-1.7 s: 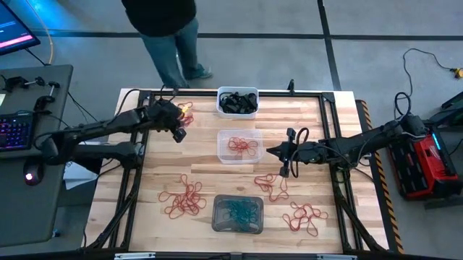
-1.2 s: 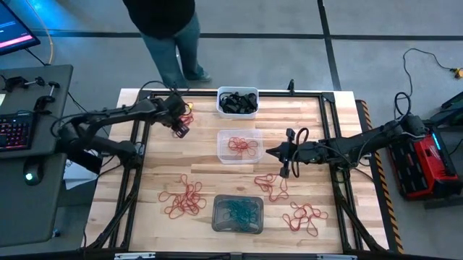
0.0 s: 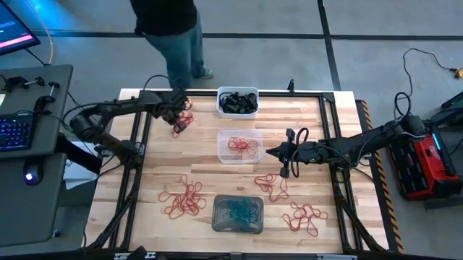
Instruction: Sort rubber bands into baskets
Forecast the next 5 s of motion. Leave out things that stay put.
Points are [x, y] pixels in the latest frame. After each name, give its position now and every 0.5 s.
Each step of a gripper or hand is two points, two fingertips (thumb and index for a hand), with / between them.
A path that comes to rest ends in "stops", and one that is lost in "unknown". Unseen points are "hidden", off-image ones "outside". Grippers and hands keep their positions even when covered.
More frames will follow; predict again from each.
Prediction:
red rubber band: [185, 116] [198, 127] [206, 139] [205, 148] stops
robot's left gripper: [174, 118]/[174, 119] [192, 118]/[192, 118] [214, 127]/[214, 127] [222, 128]/[222, 129] [244, 139]/[244, 139] [243, 141]/[243, 142] [249, 141]/[249, 145] [250, 150]/[250, 150] [242, 150]/[242, 150] [212, 148]/[212, 148] [207, 149]/[207, 151]
robot's right gripper: [266, 152]/[266, 152] [266, 150]/[266, 150] [267, 149]/[267, 149] [267, 149]/[267, 149] [268, 148]/[268, 148] [268, 148]/[268, 148] [268, 150]/[268, 150] [262, 151]/[262, 151] [257, 150]/[257, 150] stops

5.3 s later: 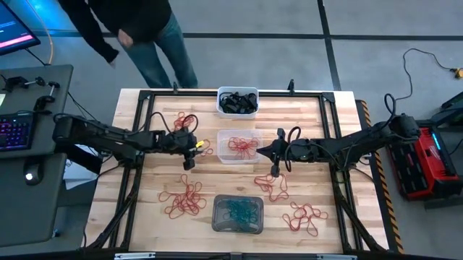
red rubber band: [205, 149] [205, 149] [206, 146] [208, 143] [219, 139] [232, 141] [240, 145] [244, 146] stops
hand on the left: [115, 64]/[114, 68] [120, 58]/[119, 64] [166, 43]/[164, 48] [203, 30]/[200, 35] outside outside outside outside outside outside outside
hand on the right: [132, 41]/[128, 47] [200, 19]/[206, 22] [215, 13]/[219, 16] [226, 8]/[230, 12] outside outside [218, 14]/[225, 17] [205, 10]/[211, 13] [182, 8]/[186, 13] outside outside
robot's left gripper: [201, 147]/[202, 152] [202, 147]/[203, 152] [203, 150]/[203, 151] [210, 139]/[210, 139] [217, 129]/[217, 129] [229, 132]/[229, 132] [239, 143]/[239, 143] [243, 146]/[243, 146] [243, 143]/[243, 148] [229, 133]/[230, 140] [193, 131]/[195, 137]

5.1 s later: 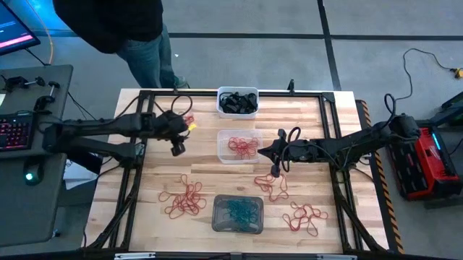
red rubber band: [185, 121] [185, 121] [185, 121] [185, 121] [185, 121] [186, 121] [186, 121] [197, 130] [224, 139] [243, 145] [247, 147]
hand on the left: outside outside outside [153, 37]/[150, 43] [154, 36]/[152, 43] [156, 36]/[153, 43] [157, 35]/[154, 43] [156, 30]/[152, 38] [155, 24]/[151, 32] [143, 29]/[138, 37] [132, 39]/[127, 47]
hand on the right: outside outside outside outside outside outside [171, 6]/[169, 13] [169, 4]/[168, 10] [169, 1]/[167, 5] [164, 6]/[160, 13] [156, 13]/[153, 21]
robot's left gripper: [186, 131]/[188, 137] [174, 130]/[177, 135] [169, 127]/[171, 132] [168, 129]/[170, 133] [168, 126]/[168, 126] [170, 119]/[170, 119] [177, 121]/[177, 121] [194, 123]/[194, 123] [221, 130]/[221, 130] [246, 139]/[246, 139] [245, 143]/[245, 144]

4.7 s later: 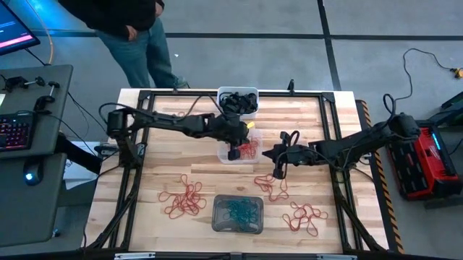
red rubber band: [183, 118] [183, 118] [183, 118] hidden hidden [183, 118] [183, 118] [183, 118] [184, 118] [197, 118] [212, 126]
hand on the left: [137, 32]/[132, 40] [129, 43]/[124, 52] [119, 53]/[116, 61] [128, 47]/[125, 55] [136, 42]/[133, 49] [143, 31]/[140, 38] [149, 28]/[146, 36] [150, 28]/[147, 36] [146, 24]/[143, 32] [146, 19]/[142, 26] [148, 20]/[144, 27]
hand on the right: [161, 9]/[157, 17] [153, 16]/[150, 23] [137, 25]/[134, 32] [148, 20]/[144, 27] [158, 16]/[155, 23] [166, 10]/[163, 17] [168, 4]/[166, 11] stops
robot's left gripper: [249, 141]/[249, 141] [241, 144]/[241, 147] [237, 138]/[238, 144] [224, 136]/[224, 139] [194, 123]/[194, 124] [188, 117]/[188, 117] [188, 113]/[191, 117] [188, 112]/[191, 115] [191, 109]/[191, 109] [198, 108]/[198, 108] [210, 119]/[210, 119]

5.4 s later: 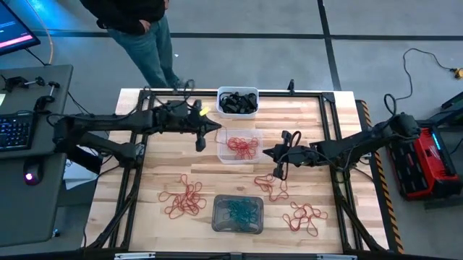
red rubber band: [221, 136] [240, 144] stops
hand on the left: [150, 25]/[146, 32] [150, 25]/[146, 32] [150, 25]/[147, 32] [151, 25]/[148, 32] [152, 25]/[149, 32] [153, 25]/[150, 32] [152, 24]/[149, 32] [151, 24]/[148, 32] [152, 27]/[149, 34] [154, 30]/[151, 38] [159, 38]/[156, 46]
hand on the right: [168, 3]/[166, 9] [169, 4]/[167, 9] [171, 4]/[169, 10] [171, 4]/[169, 10] [171, 5]/[169, 10] [171, 5]/[169, 11] [171, 5]/[169, 11] [170, 4]/[168, 10] [171, 6]/[168, 12] [172, 8]/[169, 15] [177, 14]/[174, 21]
robot's left gripper: [221, 126]/[221, 126] [242, 137]/[242, 137] [242, 143]/[242, 144] [242, 141]/[242, 146] [226, 127]/[226, 129] [201, 119]/[201, 120] [192, 118]/[192, 118] stops

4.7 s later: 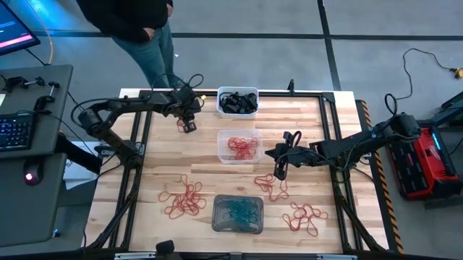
red rubber band: [183, 125] [183, 125] [183, 125] [184, 123] [188, 119] [190, 118] [192, 121] [196, 123] stops
hand on the left: [154, 32]/[151, 39] [163, 43]/[160, 50] [179, 36]/[176, 42] [199, 18]/[197, 24] [211, 8]/[209, 14] [212, 6]/[209, 12] [196, 14]/[192, 21] [175, 31]/[171, 38] [168, 37]/[163, 45] stops
hand on the right: [172, 9]/[169, 16] [179, 18]/[177, 24] [184, 19]/[181, 25] outside outside outside outside [194, 9]/[191, 16] [183, 14]/[181, 20] stops

